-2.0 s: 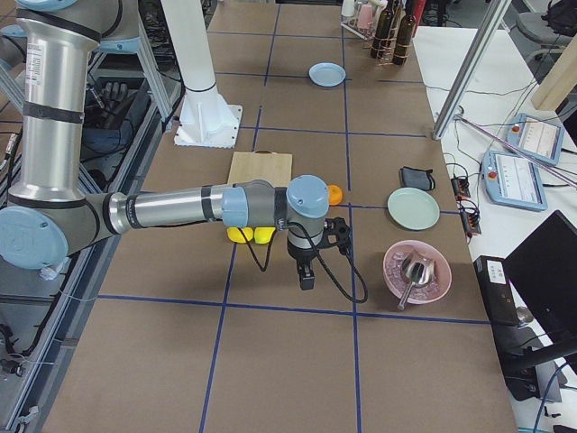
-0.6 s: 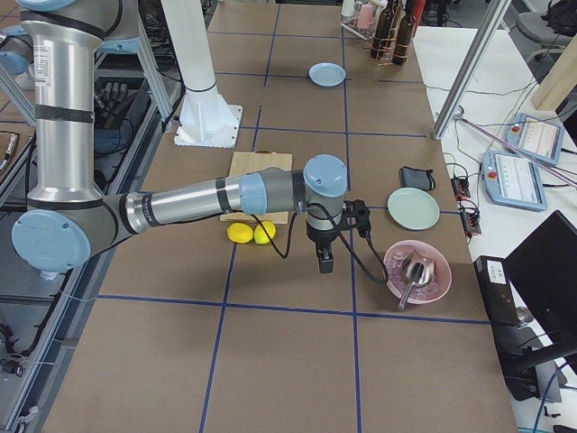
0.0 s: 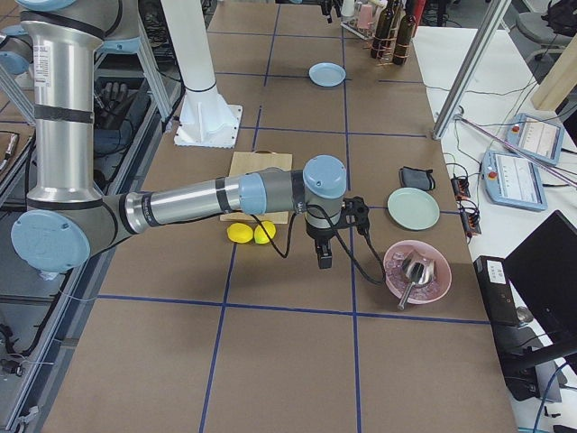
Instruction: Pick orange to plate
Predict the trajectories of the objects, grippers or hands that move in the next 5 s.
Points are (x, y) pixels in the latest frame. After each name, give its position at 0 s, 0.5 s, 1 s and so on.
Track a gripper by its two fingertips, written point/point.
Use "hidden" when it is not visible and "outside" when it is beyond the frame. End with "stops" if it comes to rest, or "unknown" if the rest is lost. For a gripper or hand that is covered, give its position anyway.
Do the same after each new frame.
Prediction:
light blue plate: (327, 74) (327, 74) (328, 74) (329, 76) (331, 78) (331, 89) (330, 113) (327, 124) stops
left gripper: (325, 268)/(325, 262) (324, 269)/(323, 264) (323, 270)/(322, 264) (323, 270)/(322, 264) (323, 270)/(322, 264) (323, 270)/(322, 265) (322, 270)/(321, 265) (322, 271)/(321, 265) (324, 265)/(324, 260) (337, 239)/(336, 233) (349, 214)/(348, 207)
right gripper: (329, 23)/(339, 17) (327, 46)/(333, 42) (326, 64)/(329, 61) (329, 66)/(331, 64) (331, 68)/(333, 66) (332, 78)/(334, 76) (331, 100)/(332, 99) (328, 110)/(329, 108) (326, 113)/(327, 110) outside outside

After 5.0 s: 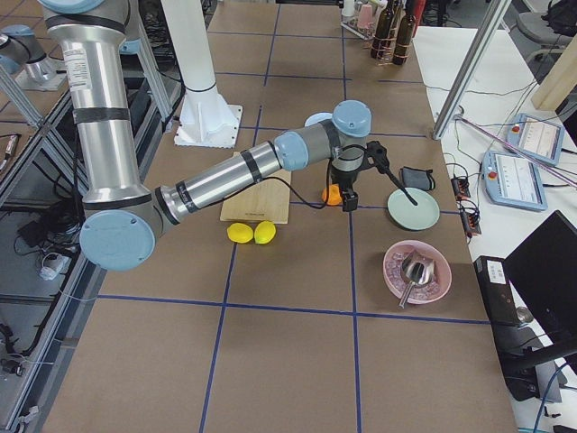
orange: (333, 195) (333, 195) (333, 195) (333, 195) (333, 193) (333, 192) (334, 183) (338, 153) (338, 135) (333, 130) (329, 126)
left gripper: (350, 211)/(349, 205) (346, 204)/(345, 197) (342, 197)/(341, 189) (338, 191)/(338, 182) (336, 193)/(337, 183) (335, 196)/(335, 185) (334, 191)/(335, 179) (336, 161)/(338, 149) (335, 143)/(336, 132) (330, 138)/(331, 127) (329, 133)/(330, 123)

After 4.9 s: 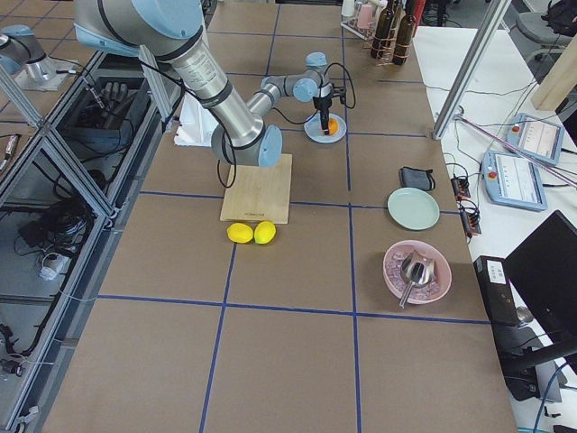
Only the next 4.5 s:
left gripper: (325, 133)/(326, 123) (344, 133)/(344, 124) (358, 152)/(357, 144) (357, 221)/(356, 212) (357, 290)/(355, 280) (344, 304)/(342, 295) (329, 317)/(328, 308) (324, 322)/(323, 313) stops

